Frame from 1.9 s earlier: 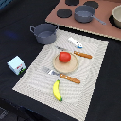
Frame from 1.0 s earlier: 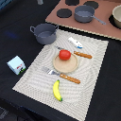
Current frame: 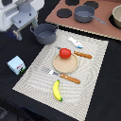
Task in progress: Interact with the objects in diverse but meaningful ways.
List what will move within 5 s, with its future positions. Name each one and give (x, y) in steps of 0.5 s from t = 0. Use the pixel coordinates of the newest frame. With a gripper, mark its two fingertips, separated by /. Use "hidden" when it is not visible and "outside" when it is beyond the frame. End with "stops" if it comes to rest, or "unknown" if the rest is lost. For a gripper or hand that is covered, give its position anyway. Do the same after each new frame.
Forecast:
light blue milk carton: (17, 65) (17, 65) (17, 65) (17, 65) (17, 65) (17, 65) (17, 65) (17, 65) (17, 65) (21, 66) (26, 67)
gripper: (20, 34)/(34, 23) (10, 48)/(26, 36) (4, 55)/(21, 43) (1, 61)/(18, 50) (5, 61)/(21, 50) (7, 63)/(22, 52) (9, 65)/(24, 54) (10, 66)/(25, 56) (11, 66)/(21, 59) (10, 67)/(20, 60) (11, 62)/(23, 56)

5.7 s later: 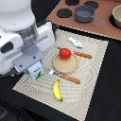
light blue milk carton: (34, 69) (37, 75) (38, 78) (38, 79) stops
gripper: (27, 69)/(38, 62) (32, 75)/(42, 68) (31, 79)/(40, 72) (34, 80)/(49, 69) (41, 71)/(58, 59) (58, 55)/(72, 43) (70, 41)/(83, 29) (77, 35)/(88, 24) (76, 35)/(87, 26) (73, 41)/(83, 32) (72, 42)/(82, 34)

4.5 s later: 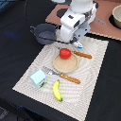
white and blue toy fish: (75, 43) (75, 43) (75, 43) (75, 43) (78, 41) (76, 35) (68, 34) (56, 42) (45, 53) (37, 61) (33, 64)
gripper: (73, 41)/(83, 32) (72, 42)/(82, 34) (72, 43)/(81, 35) (72, 44)/(80, 37) (76, 41)/(79, 39) (75, 34)/(80, 32) (65, 30)/(71, 29) (53, 39)/(59, 39) (41, 48)/(47, 49) (35, 57)/(41, 58) (30, 59)/(36, 60)

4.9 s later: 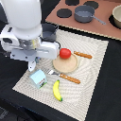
white and blue toy fish: (33, 63) (30, 65) (28, 67) stops
gripper: (31, 59)/(37, 60) (27, 61)/(33, 62) (25, 63)/(33, 64) (21, 60)/(38, 62) (30, 49)/(49, 48) (40, 41)/(58, 35) (49, 36)/(65, 27) (56, 35)/(67, 24) (63, 40)/(72, 28) (69, 46)/(77, 34) (67, 51)/(74, 39)

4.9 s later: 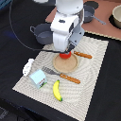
red tomato: (65, 53) (65, 53) hidden hidden hidden (69, 53) (73, 50) (69, 50) (60, 56) (51, 59) (44, 53)
gripper: (68, 50)/(75, 38) (65, 54)/(72, 42) (63, 57)/(70, 45) (62, 57)/(70, 46) (63, 56)/(68, 48) (64, 55)/(68, 49) (69, 52)/(74, 46) (70, 46)/(76, 39) (57, 53)/(64, 47) (46, 59)/(55, 55) (39, 53)/(49, 50)

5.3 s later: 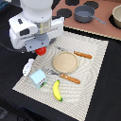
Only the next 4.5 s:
red tomato: (41, 50) (38, 50) (36, 50) (33, 50) (34, 52) (34, 51) (34, 51) hidden hidden hidden
gripper: (35, 49)/(45, 46) (32, 48)/(41, 45) (29, 50)/(38, 47) (27, 51)/(38, 47) (27, 51)/(42, 45) (32, 50)/(49, 43) (39, 55)/(57, 47) (41, 62)/(61, 54) (45, 70)/(65, 62) (51, 80)/(70, 72)

